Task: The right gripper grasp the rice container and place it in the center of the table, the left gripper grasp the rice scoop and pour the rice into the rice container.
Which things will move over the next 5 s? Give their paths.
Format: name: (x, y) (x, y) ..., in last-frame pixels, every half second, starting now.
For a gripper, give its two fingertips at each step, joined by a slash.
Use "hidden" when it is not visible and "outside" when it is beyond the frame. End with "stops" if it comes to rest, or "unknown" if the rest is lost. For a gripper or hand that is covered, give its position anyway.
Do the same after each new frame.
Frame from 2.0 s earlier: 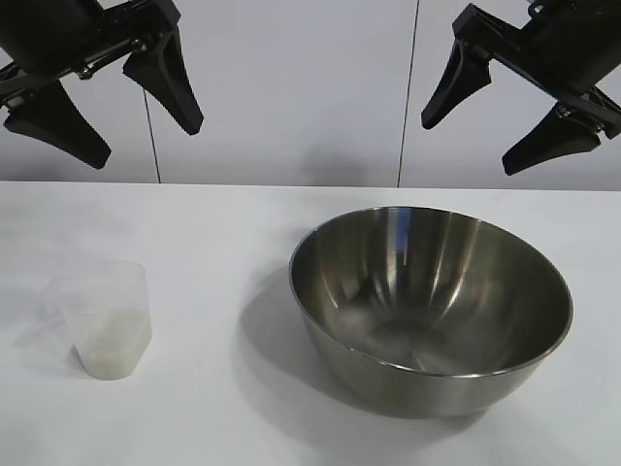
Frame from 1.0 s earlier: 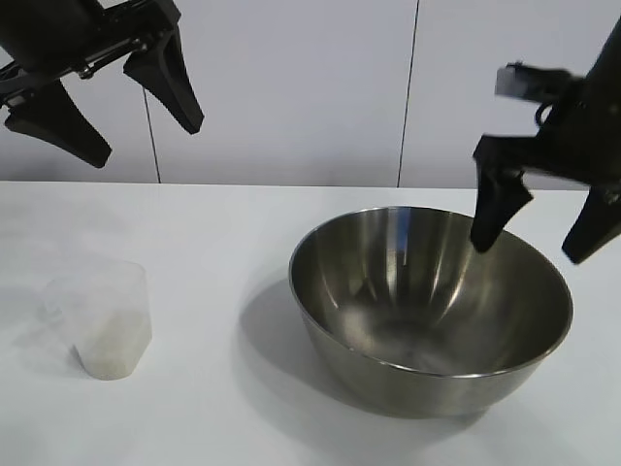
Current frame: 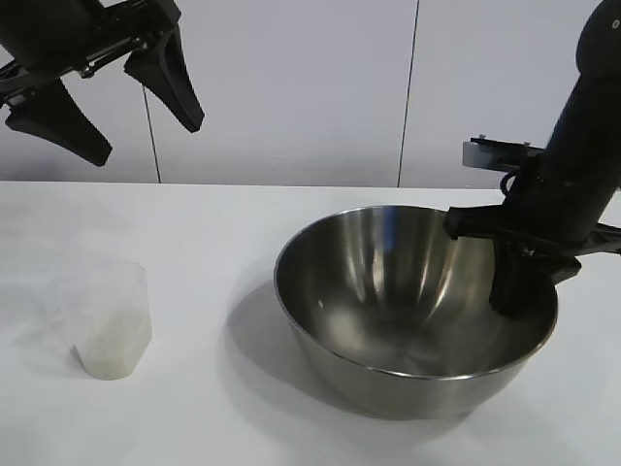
stainless steel bowl: (416, 311) (364, 318) (311, 326) (291, 328) stops
robot's left gripper: (130, 157)/(186, 135) (130, 157)/(186, 135) (129, 160)/(184, 138) (126, 165)/(182, 145) (113, 79)/(166, 60) outside/(1, 25) outside outside/(5, 409) outside/(38, 371) outside/(47, 374) (13, 307)/(62, 329)
robot's right gripper: (512, 286)/(513, 287) (436, 285)/(437, 285) (404, 324)/(405, 324) (367, 282)/(412, 291) (418, 164)/(469, 186) (427, 163)/(477, 185) (427, 163)/(477, 185) (428, 165)/(479, 187) (432, 168)/(483, 189) stops

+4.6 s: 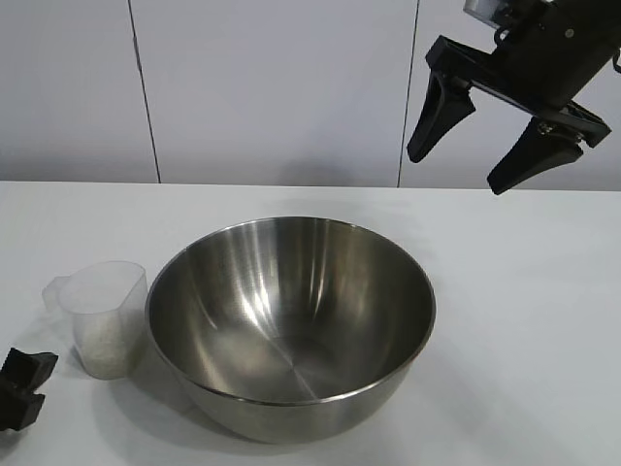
clear plastic rice scoop: (103, 317) (105, 317) (117, 305) (123, 286) (134, 232) (170, 175) (220, 170) (249, 196) (264, 229) (268, 242) (262, 240)
robot's left gripper: (3, 336)/(51, 361) (29, 298)/(76, 320) (66, 280)/(94, 288) (103, 278)/(103, 278) (111, 171)/(111, 171) (185, 118)/(185, 119) (254, 120)/(254, 121) (305, 177)/(304, 178) (319, 197)/(318, 198) (324, 200)/(323, 201) (319, 204)/(318, 204)

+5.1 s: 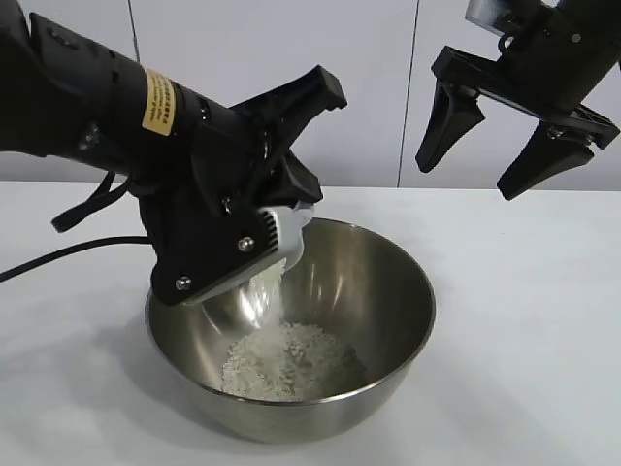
clear plastic rice scoop: (260, 239) (250, 245) (248, 246) (245, 246) (255, 240) (282, 196) (274, 155) (214, 196) (154, 236) (135, 270) (142, 298)
robot's left gripper: (315, 210)/(314, 211) (312, 215)/(311, 216) (311, 217)/(310, 217) (309, 220)/(308, 220) (320, 208)/(320, 208) (317, 116)/(318, 117) (116, 74)/(117, 74) (82, 163)/(82, 163) (101, 247)/(102, 247) (121, 296)/(121, 296) (110, 304)/(131, 312)

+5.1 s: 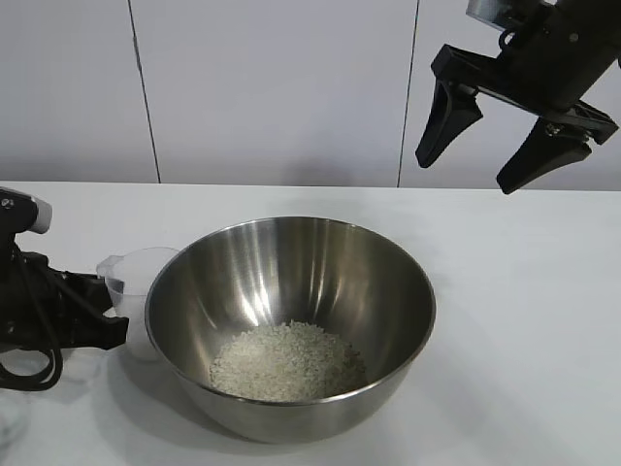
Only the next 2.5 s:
robot's left gripper: (104, 310)/(129, 320) (33, 299)/(71, 310) (1, 160)/(51, 164) (55, 101)/(117, 77) (117, 150)/(178, 116) (123, 137)/(182, 102)
robot's right gripper: (443, 174)/(494, 190) (443, 174)/(494, 190) (443, 174)/(494, 190) (440, 175)/(496, 194) (424, 163)/(479, 190) (424, 163)/(479, 190)

